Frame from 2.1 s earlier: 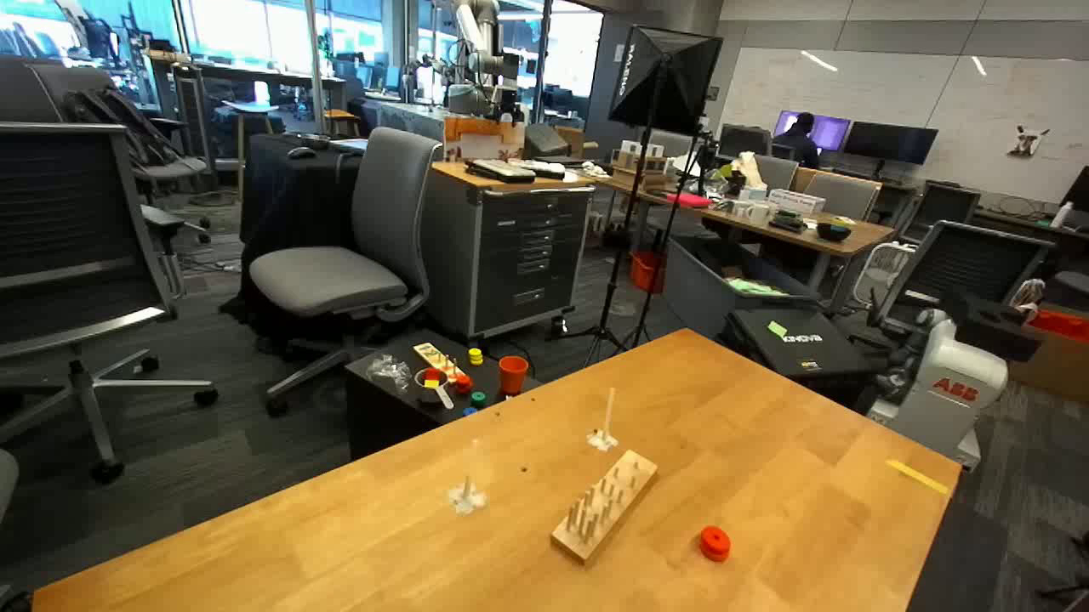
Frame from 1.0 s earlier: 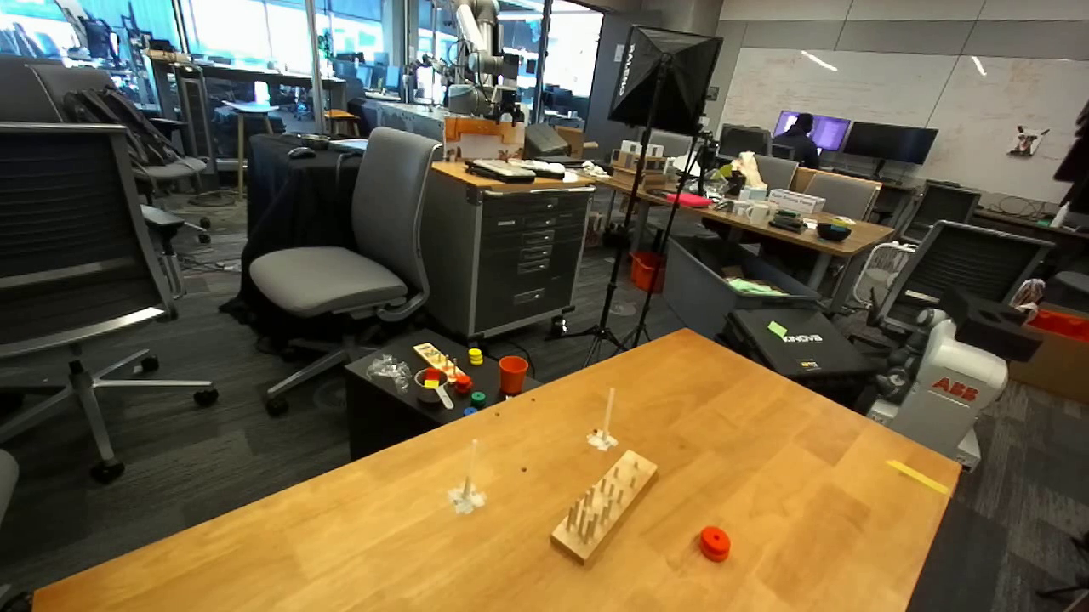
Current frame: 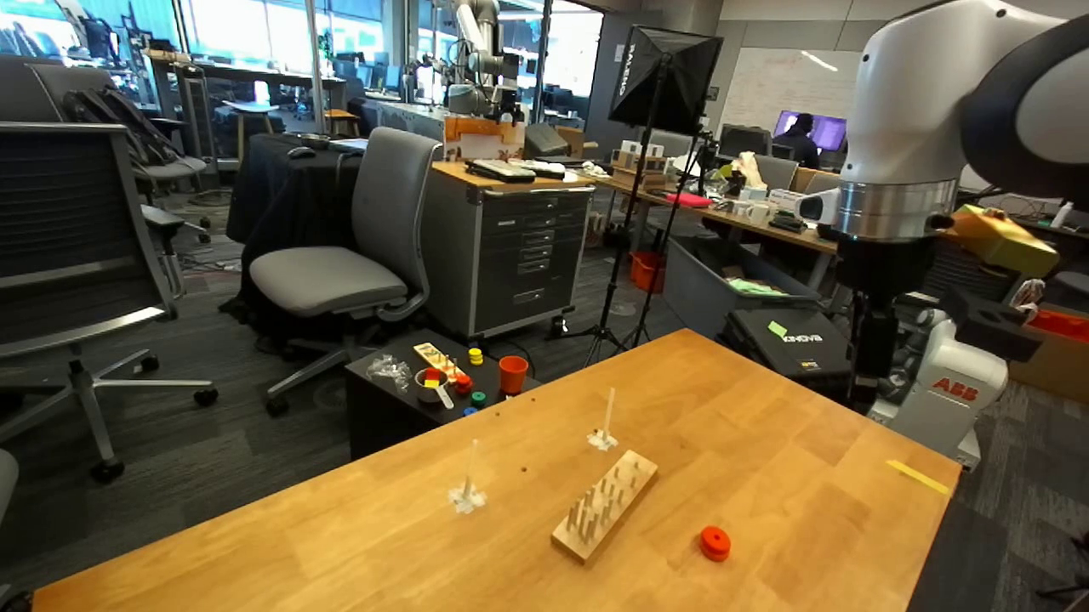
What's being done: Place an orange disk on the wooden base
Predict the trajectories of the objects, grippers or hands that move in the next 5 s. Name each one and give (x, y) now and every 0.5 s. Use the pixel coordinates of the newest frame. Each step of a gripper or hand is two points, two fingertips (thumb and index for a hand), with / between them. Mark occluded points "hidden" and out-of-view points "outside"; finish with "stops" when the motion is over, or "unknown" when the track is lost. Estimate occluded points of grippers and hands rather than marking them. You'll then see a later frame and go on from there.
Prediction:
gripper: (855, 360)/(860, 399) (819, 408)/(806, 444) (796, 485)/(775, 522) (764, 508)/(735, 541) (739, 514)/(708, 547) (730, 528)/(702, 557) (721, 541)/(707, 556) (721, 539)/(707, 554) (719, 538)/(706, 554) (714, 534)/(701, 551) (729, 523)/(701, 557)

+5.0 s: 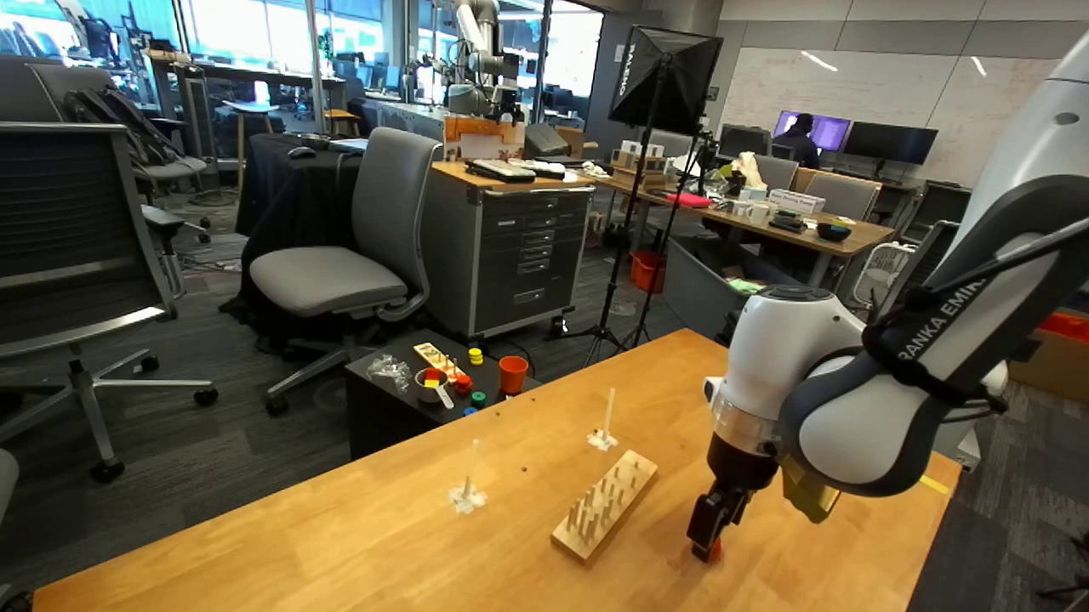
orange disk: (708, 542) (708, 533) (708, 524) (708, 515) (708, 515) (708, 515) (708, 515) hidden hidden hidden hidden
gripper: (729, 523)/(701, 557) (731, 522)/(702, 557) (727, 531)/(714, 546) (724, 532)/(721, 536) (733, 518)/(721, 531) (719, 511)/(692, 545) (715, 524)/(686, 563) (722, 538)/(694, 579) (717, 538)/(688, 578) (707, 542)/(688, 568) (702, 540)/(689, 557)

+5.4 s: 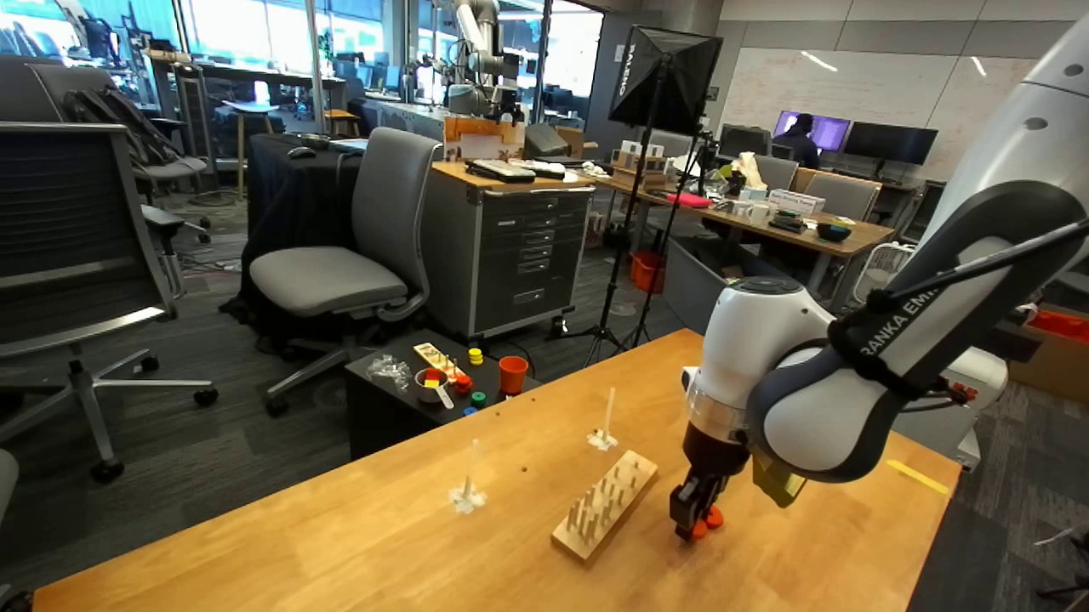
orange disk: (692, 527) (674, 482) (654, 459) (633, 458) (629, 468) stops
human hand: outside outside (1079, 433)/(1046, 445) (1075, 449)/(1040, 456) (1079, 454)/(1044, 467) (1082, 456)/(1050, 472) (1084, 453)/(1054, 470) (1086, 446)/(1060, 464) (1086, 433)/(1062, 450) (1086, 444)/(1065, 461) (1087, 455)/(1067, 472)
gripper: (697, 520)/(683, 537) (681, 475)/(666, 490) (658, 449)/(643, 461) (638, 458)/(622, 470) (636, 469)/(620, 481) stops

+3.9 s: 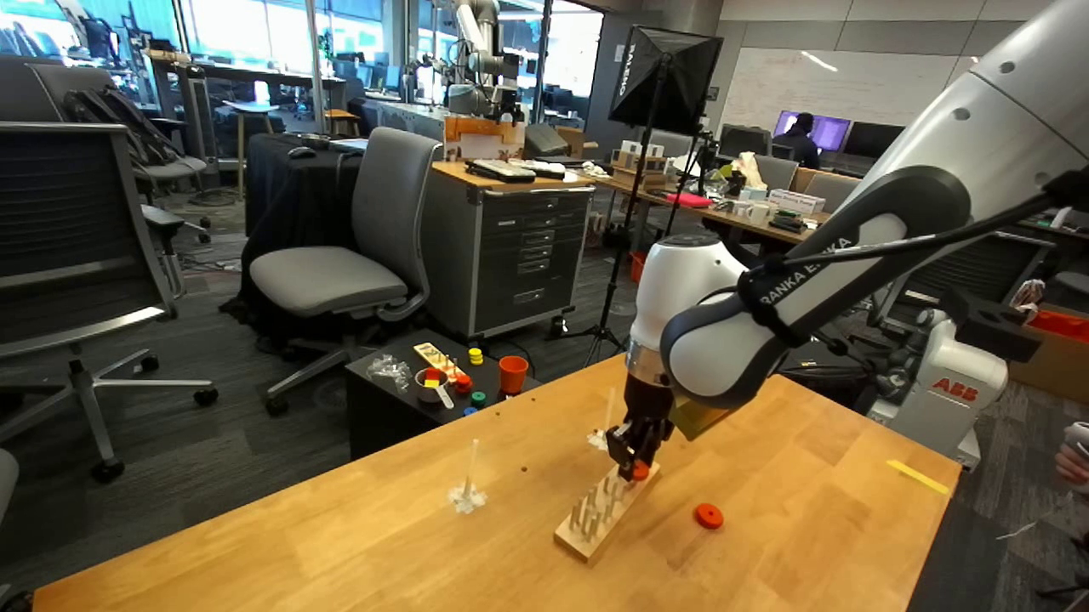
white handheld controller: (1081, 447) (1082, 456) (1083, 465) (1082, 479) (1082, 472) (1085, 454) (1086, 447) (1086, 435) hidden hidden hidden
human hand: (1086, 432)/(1062, 449) (1086, 443)/(1064, 460) (1087, 453)/(1067, 470) (1087, 468)/(1067, 485) (1087, 461)/(1067, 479) (1087, 445)/(1070, 462) (1087, 439)/(1071, 456) (1087, 428)/(1070, 445) (1087, 436)/(1077, 453) (1087, 449)/(1081, 466) (1087, 440)/(1078, 458)

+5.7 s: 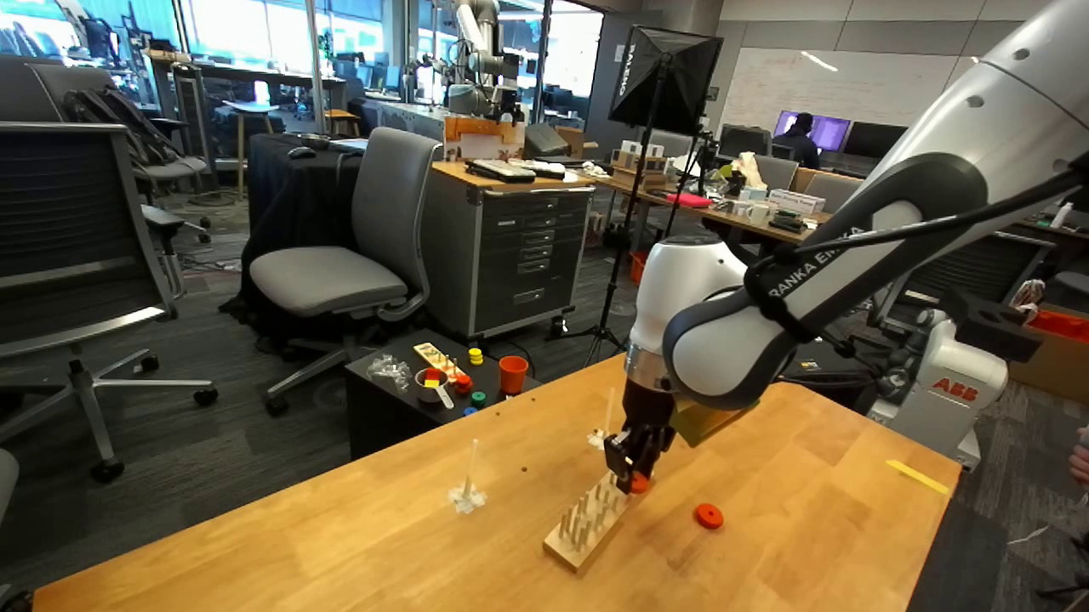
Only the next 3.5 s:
white handheld controller: hidden (1084, 453) (1080, 468) (1075, 468) (1072, 469) (1073, 473) hidden hidden
human hand: (1087, 432)/(1075, 450) (1087, 443)/(1070, 460) (1087, 453)/(1064, 472) (1082, 450)/(1053, 469) (1079, 449)/(1047, 468) (1080, 455)/(1048, 473) (1085, 408)/(1066, 428) outside
gripper: (642, 478)/(624, 490) (641, 477)/(623, 489) (644, 480)/(626, 491) (643, 479)/(626, 491) (639, 477)/(622, 488) (641, 482)/(624, 494) (650, 482)/(621, 501) (621, 414)/(581, 438)

